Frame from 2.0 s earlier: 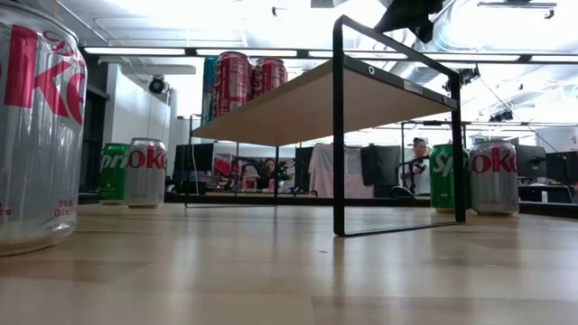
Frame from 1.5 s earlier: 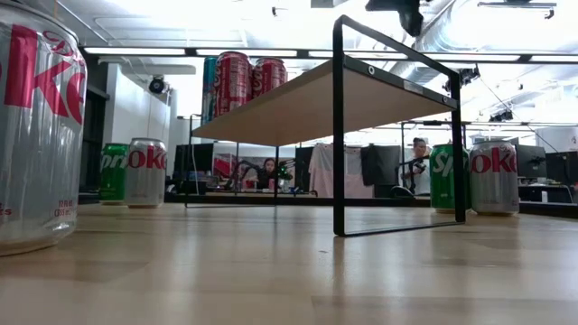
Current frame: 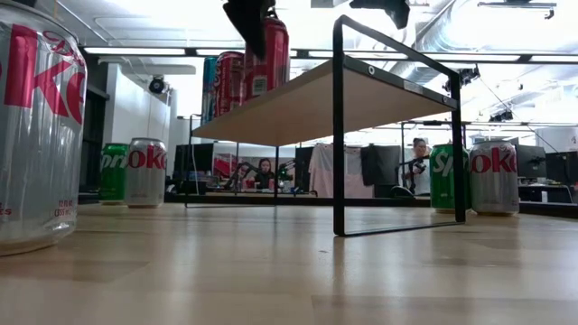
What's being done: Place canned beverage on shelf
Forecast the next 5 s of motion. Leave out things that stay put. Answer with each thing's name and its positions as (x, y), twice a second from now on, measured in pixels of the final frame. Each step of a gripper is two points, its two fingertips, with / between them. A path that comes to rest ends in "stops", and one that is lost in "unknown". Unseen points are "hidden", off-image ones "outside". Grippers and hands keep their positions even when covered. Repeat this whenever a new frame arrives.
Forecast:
red Coca-Cola can: (266, 61) (267, 62) (267, 62) (267, 62) (272, 61) (278, 59) (283, 60) (286, 59) (289, 56) (296, 59) (314, 68)
robot's left gripper: (273, 57)/(264, 47) outside (236, 9)/outside (238, 45)/(238, 45) (252, 55)/(252, 55) (259, 46)/(259, 46) (259, 42)/(259, 42) (262, 38)/(262, 38) (265, 34)/(265, 34) (272, 37)/(272, 37) (298, 44)/(298, 44)
robot's right gripper: outside/(350, 4) outside/(349, 3) outside/(344, 4) outside/(335, 4) (291, 32)/(291, 34) (293, 54)/(293, 54) (306, 58)/(306, 58) (310, 56)/(310, 56) (314, 60)/(314, 60) (321, 56)/(321, 56) (339, 40)/(339, 40)

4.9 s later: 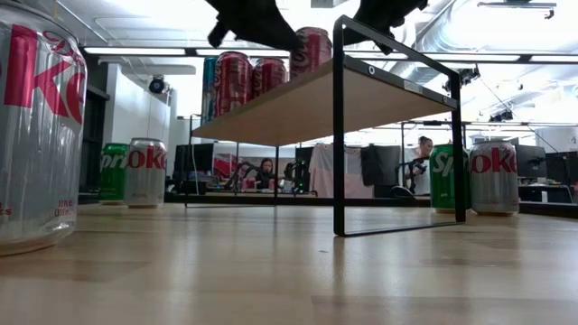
red Coca-Cola can: (311, 66) (325, 75) (325, 75) (320, 80) (315, 85) (312, 88) stops
robot's left gripper: (293, 38)/(293, 38) (297, 61)/(297, 61) outside outside outside outside outside stops
robot's right gripper: (337, 43)/(337, 43) (350, 50)/(350, 50) (343, 48)/(343, 48) (322, 72)/(322, 72) (316, 75)/(316, 75) (311, 69)/(311, 69) (318, 52)/(318, 52) (322, 50)/(322, 50) stops

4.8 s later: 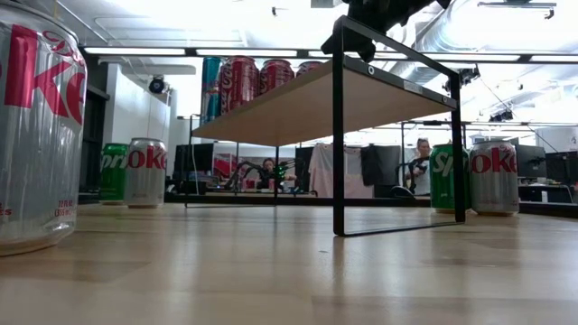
red Coca-Cola can: (312, 89) (312, 89) (312, 89) (309, 90) (306, 91) (302, 92) (298, 94) (295, 95) stops
robot's right gripper: (322, 50)/(322, 50) (322, 50)/(322, 50) (331, 69)/(331, 69) (326, 83)/(326, 83) (313, 86)/(313, 86) (331, 95)/(331, 95) (317, 102)/(317, 102) (312, 96)/(312, 96) (322, 79)/(322, 79) (287, 68)/(287, 68) (279, 79)/(279, 79)

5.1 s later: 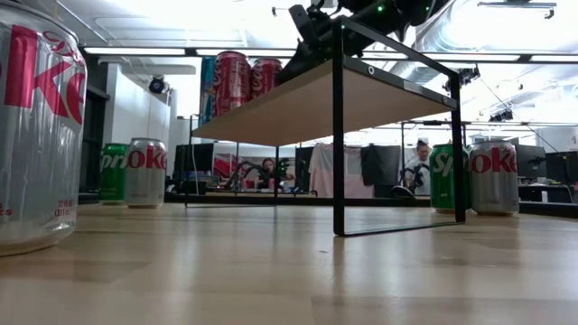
silver Diet Coke can: (145, 172) (145, 172) (145, 172) (145, 172) (145, 172) (145, 172) (145, 172) (145, 172) (145, 172) (146, 172) (147, 156)
robot's left gripper: outside outside outside outside outside (178, 34)/(195, 21) (142, 93)/(167, 92) (139, 131)/(168, 129) (144, 138)/(172, 137) (139, 150)/(168, 151) (144, 147)/(161, 146)
robot's right gripper: (278, 80)/(278, 80) (280, 67)/(280, 67) outside outside outside outside outside stops

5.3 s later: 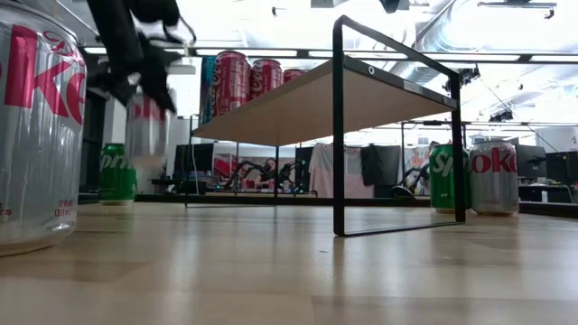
silver Diet Coke can: (147, 131) (184, 71) (220, 12) (238, 0) (247, 21) (253, 50) (256, 63) stops
robot's left gripper: (145, 111)/(160, 107) (156, 8)/outside outside outside outside (259, 37)/(264, 26) (262, 52)/(268, 41) (262, 54)/(269, 41) (264, 45)/(272, 30) outside outside
robot's right gripper: outside outside outside outside outside outside outside outside outside outside (311, 20)/(311, 20)

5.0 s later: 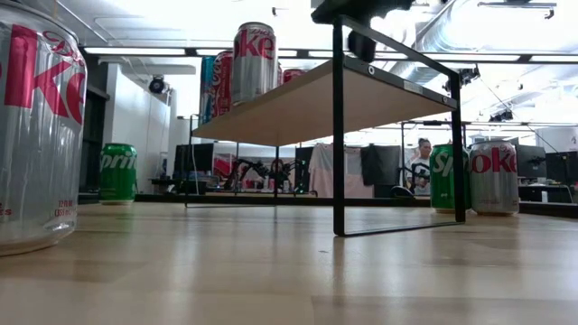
silver Diet Coke can: (494, 178) (494, 178) (494, 178) (494, 178) (494, 178) (494, 178) (494, 178) (494, 178) (494, 178) (484, 138) (474, 97)
robot's right gripper: (311, 20)/(311, 20) (266, 60)/(266, 60) (264, 61)/(264, 61) (263, 59)/(263, 59) (317, 43)/(317, 43) (407, 13)/(407, 13) (425, 33)/(426, 37) (465, 112)/(485, 110) (482, 144)/(502, 142) (481, 170)/(503, 168) (484, 106)/(496, 111)

